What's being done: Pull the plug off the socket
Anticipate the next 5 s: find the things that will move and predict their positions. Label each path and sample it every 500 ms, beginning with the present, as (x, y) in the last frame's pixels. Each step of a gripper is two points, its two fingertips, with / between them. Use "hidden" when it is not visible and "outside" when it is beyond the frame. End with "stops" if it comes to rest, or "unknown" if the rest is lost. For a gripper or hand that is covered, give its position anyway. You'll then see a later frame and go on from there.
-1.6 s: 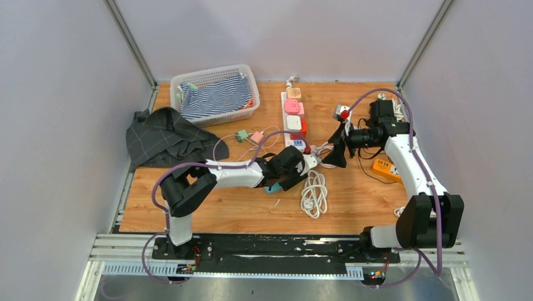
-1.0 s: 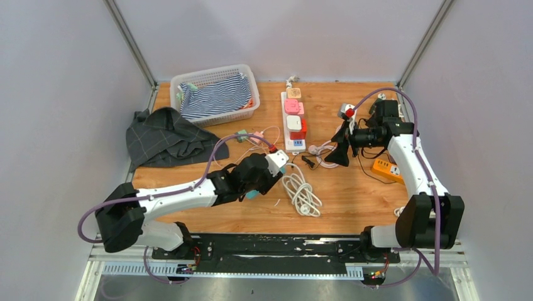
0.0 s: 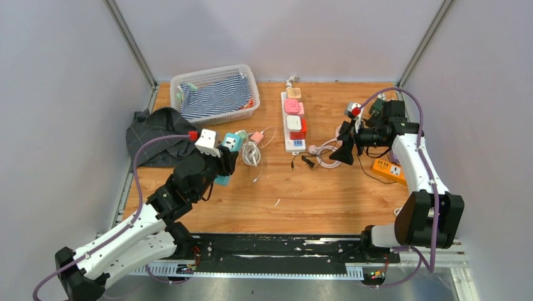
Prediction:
teal power strip: (227, 159) (227, 153) (222, 147) (198, 145) (176, 154) (160, 175) (155, 189) (154, 202) (153, 215) stops
coiled white power cord: (251, 151) (253, 147) (250, 142) (222, 138) (197, 144) (182, 152) (167, 163) (151, 175) (136, 187) stops
robot's left gripper: (225, 148)/(237, 150) (227, 136)/(238, 138) (222, 136)/(232, 136) (193, 131)/(203, 128) (162, 149)/(173, 142) (142, 170)/(152, 160) (129, 172)/(138, 160) (140, 176)/(148, 164) (141, 184)/(157, 161) (148, 181)/(164, 159) (193, 154)/(209, 147)
robot's right gripper: (330, 156)/(337, 139) (329, 156)/(336, 139) (329, 156)/(336, 139) (329, 156)/(336, 139) (331, 160)/(339, 142) (339, 165)/(348, 148) (344, 163)/(356, 147) stops

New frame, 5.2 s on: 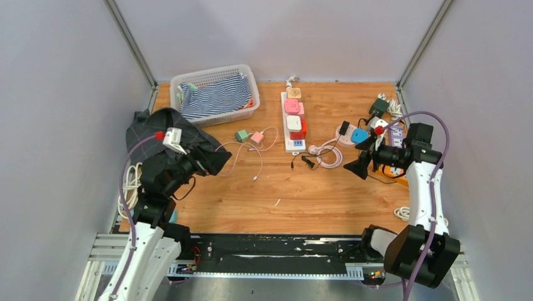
robot's left gripper: (216, 151)/(230, 152) (251, 151)/(268, 157) (264, 151)/(282, 158) (275, 145)/(296, 157) (276, 140)/(298, 153) (282, 133)/(304, 145) (285, 135)/(307, 146) (284, 136)/(308, 145) (285, 134)/(310, 143) (291, 130)/(316, 137) (288, 129)/(312, 136)
robot's right gripper: (344, 165)/(355, 147) (342, 167)/(353, 150) (341, 177)/(352, 159) stops

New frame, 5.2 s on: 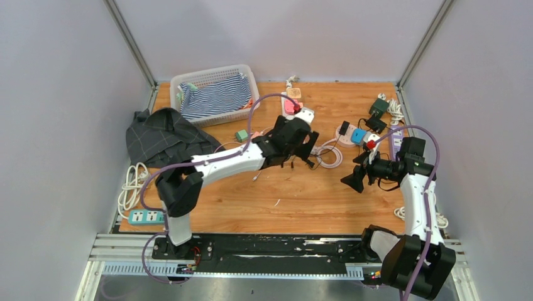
robot's left gripper: (284, 135)/(306, 145) (263, 117)/(287, 127) (265, 129)/(285, 137) (281, 149)/(301, 154) (281, 146)/(301, 151) (272, 137)/(293, 146) (253, 150)/(272, 157) (244, 139)/(264, 149) (209, 139)/(235, 150) (204, 143)/(230, 155) (206, 145)/(232, 156)
robot's right gripper: (341, 179)/(352, 161) (324, 147)/(334, 128) (311, 129)/(325, 120) (314, 132)/(328, 127) (315, 131)/(328, 126) (329, 131)/(343, 118) (330, 135)/(343, 119) (333, 139)/(348, 119) (346, 147)/(364, 125) (351, 148)/(371, 128) (348, 151)/(367, 134)

